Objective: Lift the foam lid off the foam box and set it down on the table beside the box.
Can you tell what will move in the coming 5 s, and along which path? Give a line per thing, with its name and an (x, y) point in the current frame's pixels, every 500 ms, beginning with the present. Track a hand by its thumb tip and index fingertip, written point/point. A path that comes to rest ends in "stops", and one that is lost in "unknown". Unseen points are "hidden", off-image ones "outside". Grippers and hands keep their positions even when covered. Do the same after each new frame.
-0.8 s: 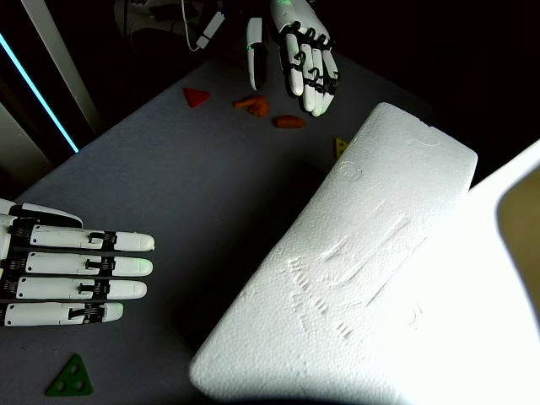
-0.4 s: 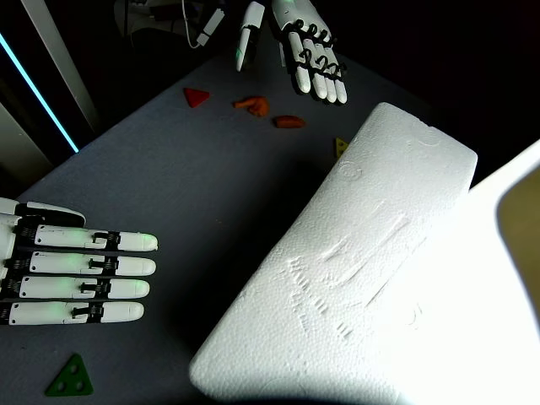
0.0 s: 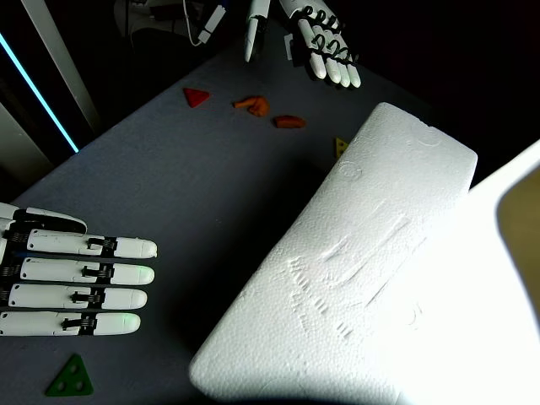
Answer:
left robot hand: (85, 228)/(156, 250) (88, 251)/(146, 310) (123, 285)/(185, 378) (143, 336)/(181, 403) (168, 354)/(198, 403) (187, 336)/(223, 403) (204, 328)/(245, 403) (212, 319)/(252, 403) (216, 321)/(252, 403) stops
right robot hand: (247, 61)/(321, 78) (280, 52)/(371, 43) (315, 69)/(426, 57) (330, 84)/(450, 71) (346, 94)/(455, 89) (349, 111)/(451, 110) (348, 124)/(451, 123) (347, 134)/(451, 133) (348, 137)/(446, 133) (349, 139)/(441, 129) (352, 131)/(442, 117)

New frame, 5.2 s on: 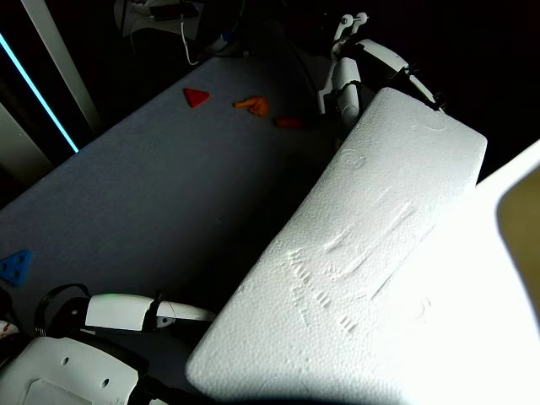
white foam lid: (359, 262) (361, 245) (334, 221) (289, 199) (252, 185) (226, 183) (205, 186) (201, 202) (205, 217) stops
left robot hand: (219, 319)/(250, 403) (212, 293)/(239, 403) (180, 262)/(232, 400) (119, 229)/(176, 355) (81, 205)/(135, 315) (67, 202)/(114, 296) (62, 215)/(107, 294) (71, 224)/(116, 301) (67, 240)/(110, 317) (58, 219)/(102, 294) (95, 182)/(159, 229)
right robot hand: (353, 128)/(443, 112) (356, 101)/(454, 74) (344, 84)/(441, 57) (322, 60)/(418, 33) (299, 49)/(391, 28) (277, 50)/(363, 40) (252, 61)/(332, 62) (246, 85)/(321, 100) (246, 98)/(319, 118) (255, 73)/(343, 84) (253, 65)/(343, 69)

